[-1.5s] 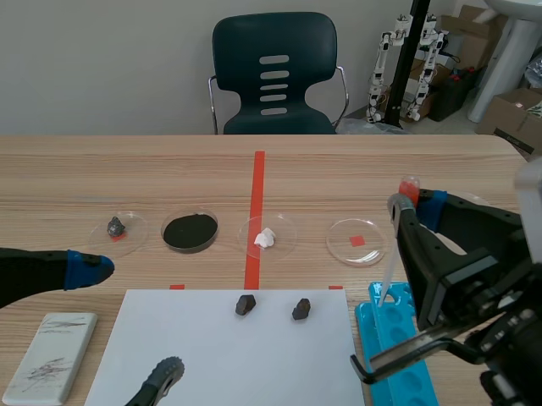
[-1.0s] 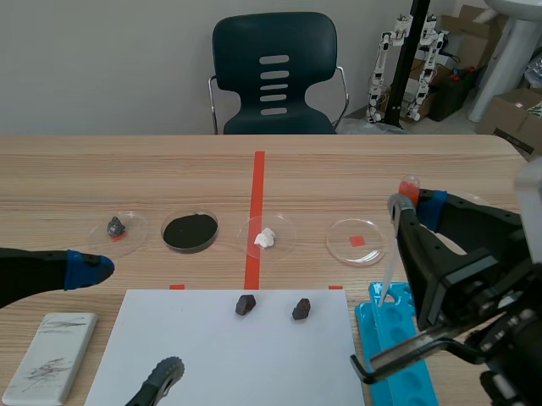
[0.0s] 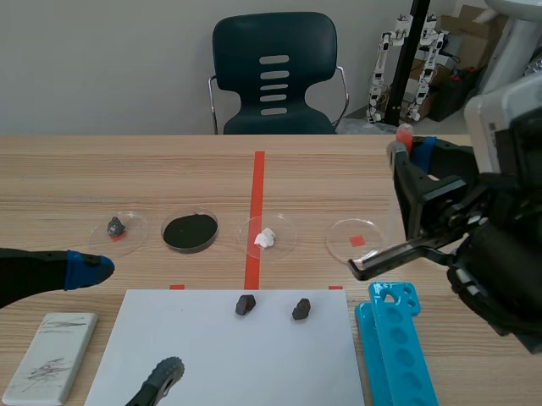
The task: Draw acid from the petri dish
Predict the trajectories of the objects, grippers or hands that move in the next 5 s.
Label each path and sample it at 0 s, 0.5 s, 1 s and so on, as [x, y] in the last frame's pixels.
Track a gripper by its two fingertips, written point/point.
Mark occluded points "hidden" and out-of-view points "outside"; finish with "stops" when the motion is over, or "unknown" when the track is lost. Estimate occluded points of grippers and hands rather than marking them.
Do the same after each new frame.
clear plastic pipette with red bulb: [396, 181] [380, 187] [363, 194] [363, 200] [363, 206] stops
robot's right gripper: [401, 147]/[407, 144] [384, 149]/[388, 147] [370, 165]/[374, 163] [375, 176]/[379, 175] [370, 180]/[373, 178] [369, 182]/[373, 181] stops

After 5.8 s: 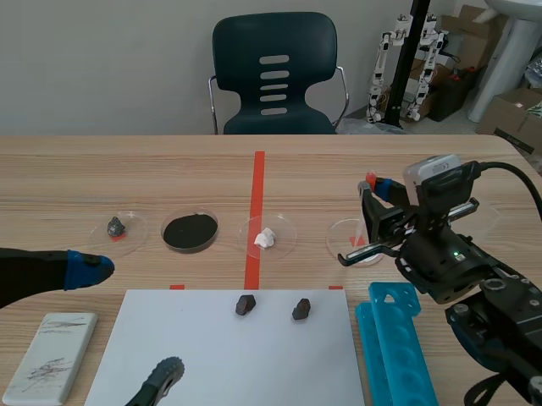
clear plastic pipette with red bulb: [362, 208] [362, 208] [362, 208] [362, 208] [366, 202] [384, 171] [407, 205] [429, 249] [431, 255] stops
robot's right gripper: [366, 184]/[374, 181] [366, 184]/[374, 181] [366, 184]/[374, 181] [366, 184]/[374, 181] [366, 183]/[374, 181] [379, 147]/[389, 143] [427, 140]/[442, 135] [442, 221]/[458, 215] [444, 227]/[460, 221] stops

